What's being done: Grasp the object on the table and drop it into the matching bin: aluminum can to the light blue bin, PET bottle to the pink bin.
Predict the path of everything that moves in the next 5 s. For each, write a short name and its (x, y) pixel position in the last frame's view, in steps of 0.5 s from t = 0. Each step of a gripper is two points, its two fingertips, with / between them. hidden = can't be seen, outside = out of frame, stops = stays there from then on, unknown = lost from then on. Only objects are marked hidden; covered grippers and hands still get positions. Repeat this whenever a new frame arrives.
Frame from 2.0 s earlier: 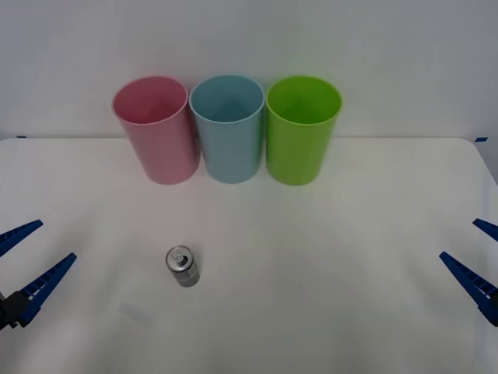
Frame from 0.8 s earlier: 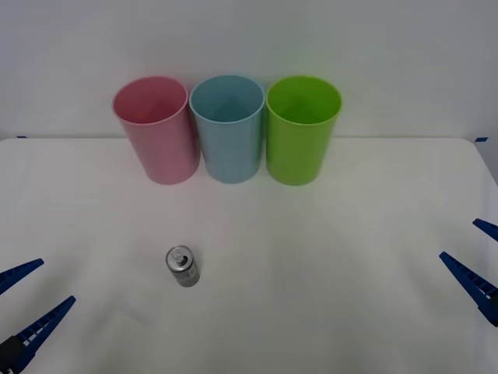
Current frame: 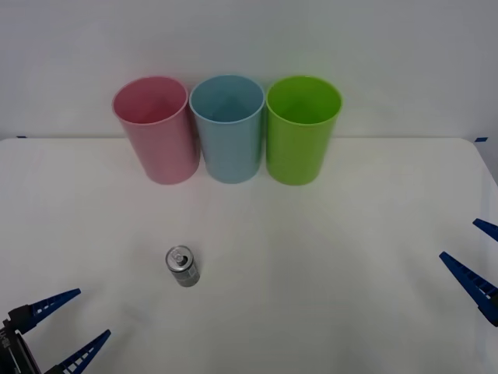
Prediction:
aluminum can: (183, 266) (183, 266) (183, 266) (183, 266) (183, 266) (183, 266) (183, 266) (183, 264) (170, 253) (138, 230) (111, 198)
robot's left gripper: (106, 332)/(78, 294) (134, 319)/(106, 282) (157, 307)/(130, 271) (181, 297)/(156, 263) (197, 287)/(171, 252) (207, 283)/(182, 247) (211, 281)/(186, 246) (202, 268)/(195, 258) (196, 262)/(194, 259) (176, 238)/(173, 235) (127, 200)/(125, 197)

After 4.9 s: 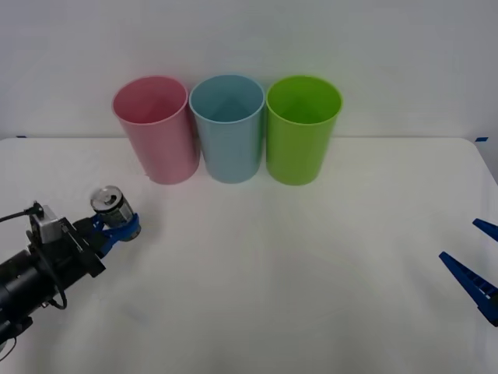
aluminum can: (115, 213) (101, 153) (118, 78) (162, 53) (187, 39) (207, 31) (214, 34) hidden hidden hidden hidden
robot's left gripper: (136, 210)/(134, 208) (122, 150)/(120, 148) (141, 77)/(138, 75) (181, 54)/(178, 53) (204, 40)/(201, 38) (222, 34)/(219, 33) (229, 38)/(222, 34) (248, 45)/(209, 25) (247, 47)/(207, 29) (218, 62)/(181, 46) (171, 90)/(136, 74)

